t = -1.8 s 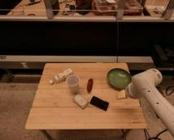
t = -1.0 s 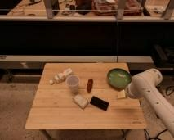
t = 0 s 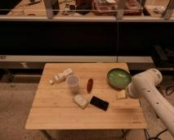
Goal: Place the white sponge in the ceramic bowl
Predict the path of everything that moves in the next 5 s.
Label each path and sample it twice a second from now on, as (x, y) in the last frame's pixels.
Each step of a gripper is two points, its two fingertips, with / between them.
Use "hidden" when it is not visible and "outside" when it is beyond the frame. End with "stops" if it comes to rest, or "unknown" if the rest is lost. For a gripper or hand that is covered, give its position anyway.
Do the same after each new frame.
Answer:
robot's right gripper: (137, 99)/(117, 98) (134, 97)/(115, 98) (125, 95)/(108, 99) (115, 92)/(99, 101) (99, 99)/(86, 115) (96, 96)/(83, 113) (91, 93)/(78, 109) (88, 96)/(76, 111) (87, 97)/(74, 111) (87, 97)/(74, 111) (89, 96)/(77, 108)

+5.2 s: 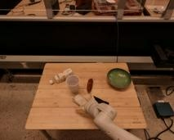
white sponge: (81, 101) (81, 101) (79, 101) (87, 99) (94, 97) (104, 97) (114, 98) (119, 95) (121, 91) (123, 86) (124, 82)
black rectangular block: (100, 103) (100, 103) (100, 103) (101, 103) (103, 103) stops
robot's right gripper: (90, 95)/(77, 107) (86, 97)/(77, 107) (84, 102)/(81, 105) (91, 101)/(88, 104) (99, 97)/(96, 100) (108, 100)/(105, 102) (118, 101)/(114, 103) (126, 100)/(122, 101) (130, 97)/(126, 98) (128, 90)/(124, 91) (126, 86)/(122, 87)

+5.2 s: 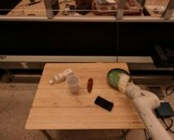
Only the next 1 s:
robot's right gripper: (126, 84)/(122, 85) (128, 81)/(115, 84) (129, 80)/(114, 84)

